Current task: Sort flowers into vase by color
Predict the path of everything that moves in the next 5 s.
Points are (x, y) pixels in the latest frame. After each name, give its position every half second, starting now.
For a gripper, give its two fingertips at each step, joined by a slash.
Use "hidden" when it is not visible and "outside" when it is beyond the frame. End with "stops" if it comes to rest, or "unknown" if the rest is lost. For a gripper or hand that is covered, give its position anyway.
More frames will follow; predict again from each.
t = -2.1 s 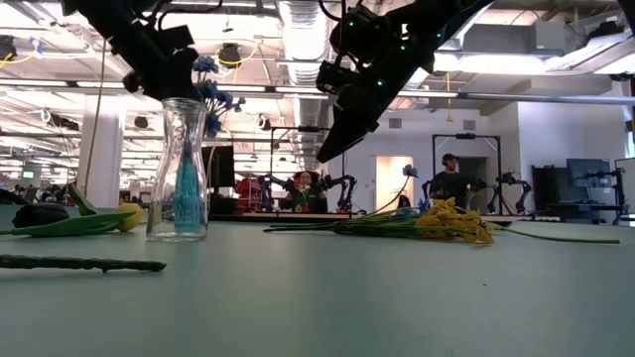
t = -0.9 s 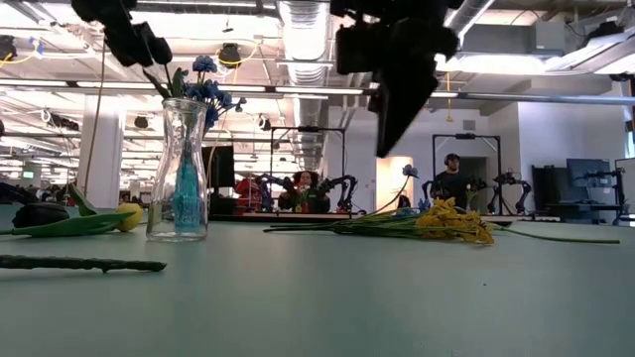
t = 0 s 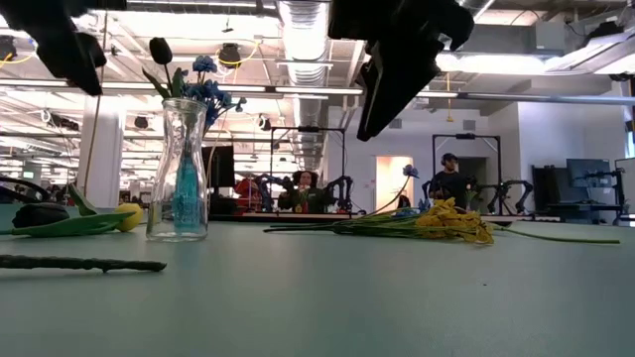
black tulip: (175, 107) (175, 107) (175, 107) (175, 107) (175, 107) (177, 107) (182, 106) (187, 106) stops
black tulip: (72, 211) (72, 211) (72, 211) (72, 211) (72, 211) (67, 197) (55, 163) (43, 128) (43, 100) (60, 82) (77, 64)
robot's left gripper: (101, 94)/(89, 74) (125, 137)/(134, 135) (121, 179)/(135, 181) (115, 211)/(136, 212) (112, 231)/(133, 231) (118, 231)/(119, 231) (127, 210)/(127, 210) (131, 145)/(131, 145) (65, 109)/(65, 109) (50, 90)/(50, 90) (117, 67)/(117, 67)
robot's right gripper: (369, 134)/(362, 140) (362, 137)/(354, 141) (366, 139)/(352, 140) (371, 138)/(354, 140) (363, 142)/(350, 144) (363, 142)/(350, 144) (366, 142)/(353, 145) (357, 142)/(347, 144) (339, 137)/(330, 138) (337, 136)/(326, 136) (279, 75)/(274, 60)

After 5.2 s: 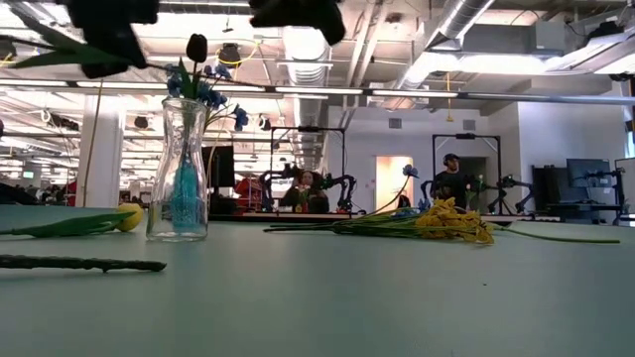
black tulip: (84, 57) (121, 62) (135, 62) (137, 60) (146, 61) (119, 63) hidden hidden hidden hidden hidden
robot's left gripper: (147, 66)/(147, 66) (199, 68)/(199, 68) (207, 61)/(207, 61) (205, 59)/(205, 59) (207, 64)/(207, 64) (223, 59)/(218, 44) (224, 12)/outside outside outside outside outside
robot's right gripper: (255, 27)/(256, 10) (256, 35)/(257, 20) (270, 64)/(271, 52) (277, 75)/(277, 65) (279, 73)/(279, 73) (278, 81)/(278, 80) outside outside outside outside outside/(264, 4)

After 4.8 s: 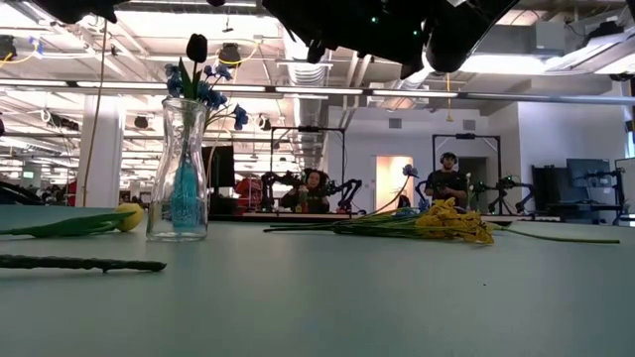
black tulip: (192, 106) (192, 106) (192, 106) (192, 106) (192, 106) (192, 106) (192, 106) (192, 106) (195, 108) (208, 114) (210, 115)
black tulip: hidden hidden (182, 2) (176, 8) (165, 21) (174, 26) (176, 38) (180, 51) (189, 76) (196, 96) (195, 102)
robot's left gripper: outside outside outside (195, 10)/(195, 10) (175, 47)/(175, 47) (183, 58)/(183, 58) (186, 70)/(186, 70) (189, 83)/(189, 83) (196, 114)/(196, 114) (199, 132)/(199, 132) (192, 140)/(192, 140)
robot's right gripper: outside/(264, 2) outside/(270, 0) (309, 2)/(301, 26) (303, 66)/(295, 86) (299, 73)/(292, 93) stops

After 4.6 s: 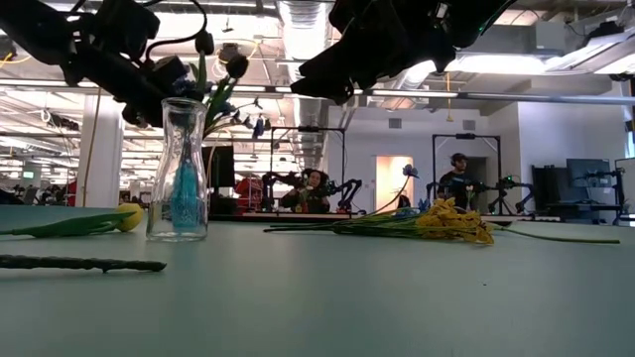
blue flower bunch: (205, 121) (204, 122) (202, 123) (200, 121) (199, 117) (197, 115) stops
robot's left gripper: (199, 134)/(199, 134) (193, 139)/(193, 139) (188, 140)/(196, 141) (191, 112)/(199, 112) (175, 104)/(182, 103) (172, 104)/(174, 94) (168, 100)/(166, 90) (171, 134)/(165, 127) (167, 149)/(158, 143) (170, 143)/(161, 136) (168, 144)/(158, 136)
robot's right gripper: (299, 70)/(291, 90) (299, 70)/(291, 90) (299, 70)/(291, 90) (298, 68)/(290, 89) (297, 68)/(291, 89) (326, 95)/(321, 117) (383, 136)/(381, 156) (361, 146)/(365, 155) (358, 173)/(362, 177) (338, 194)/(345, 191) (354, 196)/(361, 194)

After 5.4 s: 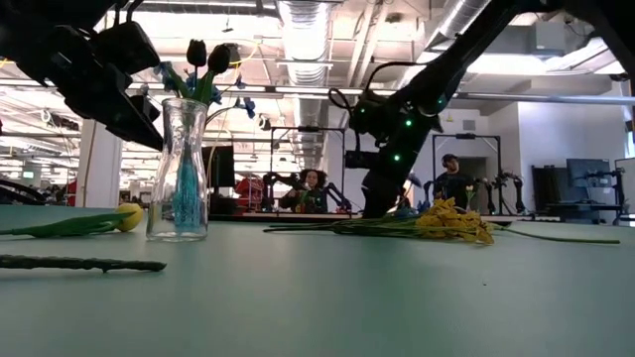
blue flower bunch: (394, 211) (395, 190) (365, 130) (310, 71) (259, 43) (244, 37) (230, 30) (229, 27) (222, 25) (222, 24) (197, 15)
robot's left gripper: (164, 147)/(153, 139) (148, 152)/(135, 143) (183, 81)/(173, 71) (203, 58)/(198, 46) (202, 59)/(198, 41) (199, 55)/(194, 35) (195, 53)/(190, 35) (192, 52)/(186, 39) (191, 51)/(190, 50) (196, 53)/(196, 53) (211, 30)/(211, 30)
robot's right gripper: (363, 235)/(367, 231) (373, 212)/(373, 211) (352, 143)/(351, 142) (298, 83)/(298, 80) (259, 52)/(258, 50) (247, 46)/(246, 43) (231, 38)/(230, 35) (231, 37)/(229, 34) (230, 39)/(228, 33) (231, 55)/(220, 31) (235, 66)/(228, 36)

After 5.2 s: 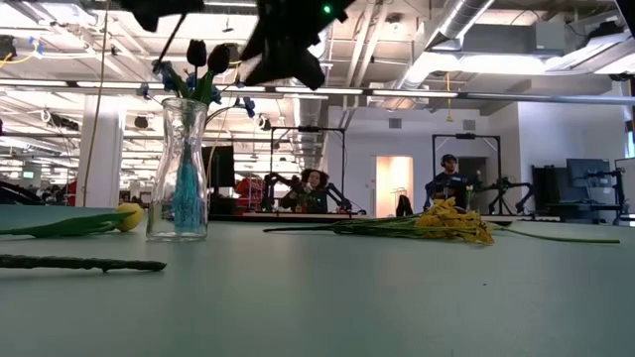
blue flower bunch: (187, 12) (166, 13) (166, 16) (157, 10) (181, 18) (193, 18) (194, 18) (195, 18) (195, 18) (206, 17) (215, 16)
robot's left gripper: (203, 6)/(203, 6) outside outside outside outside outside outside outside outside outside outside
robot's right gripper: (247, 84)/(245, 60) (294, 136)/(296, 121) (293, 135)/(298, 128) outside outside/(215, 12) (196, 3)/(199, 19) outside/(201, 14) (169, 17)/(178, 31) (178, 32)/(182, 37) (197, 29)/(197, 30) (206, 31)/(207, 33)

